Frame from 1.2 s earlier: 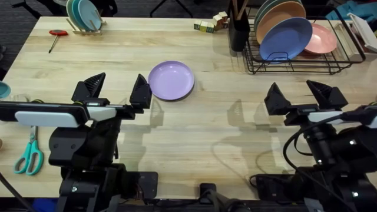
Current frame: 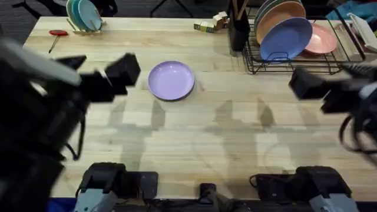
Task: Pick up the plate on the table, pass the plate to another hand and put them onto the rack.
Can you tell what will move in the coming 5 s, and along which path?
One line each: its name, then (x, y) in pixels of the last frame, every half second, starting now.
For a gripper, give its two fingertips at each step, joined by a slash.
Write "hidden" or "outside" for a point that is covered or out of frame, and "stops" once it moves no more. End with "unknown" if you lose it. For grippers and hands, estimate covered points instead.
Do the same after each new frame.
purple plate: (171, 80) (171, 80) (171, 80) (171, 80) (171, 80) (167, 80) (167, 79) (174, 65) (182, 48) (191, 31) (192, 27)
robot's left gripper: (85, 55)/(124, 52) (80, 11)/(122, 6) (102, 28)/(136, 24) (123, 61)/(149, 59) (133, 78)/(156, 76) (143, 78)/(149, 77) (147, 75)/(147, 75) (146, 49)/(146, 49) (158, 19)/(158, 19) (168, 15)/(168, 15) (169, 15)/(169, 15)
robot's right gripper: (302, 63)/(343, 62) (313, 5)/(359, 4) (293, 13)/(331, 12) (293, 13)/(330, 12) (293, 13)/(330, 12) (293, 13)/(331, 12) (291, 12)/(327, 11) outside/(326, 3) (241, 2)/(267, 9) (209, 21)/(234, 24) (216, 26)/(219, 26)

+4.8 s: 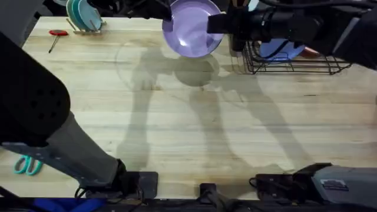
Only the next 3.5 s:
purple plate: (193, 27) (194, 30) (217, 24) (256, 9) (285, 12) (313, 15) (301, 29) (289, 42)
robot's left gripper: (169, 15)/(169, 15) (168, 15)/(168, 15) outside outside outside outside stops
robot's right gripper: (209, 26)/(225, 28) (218, 26)/(218, 26) (233, 18)/(233, 18) outside outside outside (302, 16)/(302, 16) (292, 26)/(293, 24)

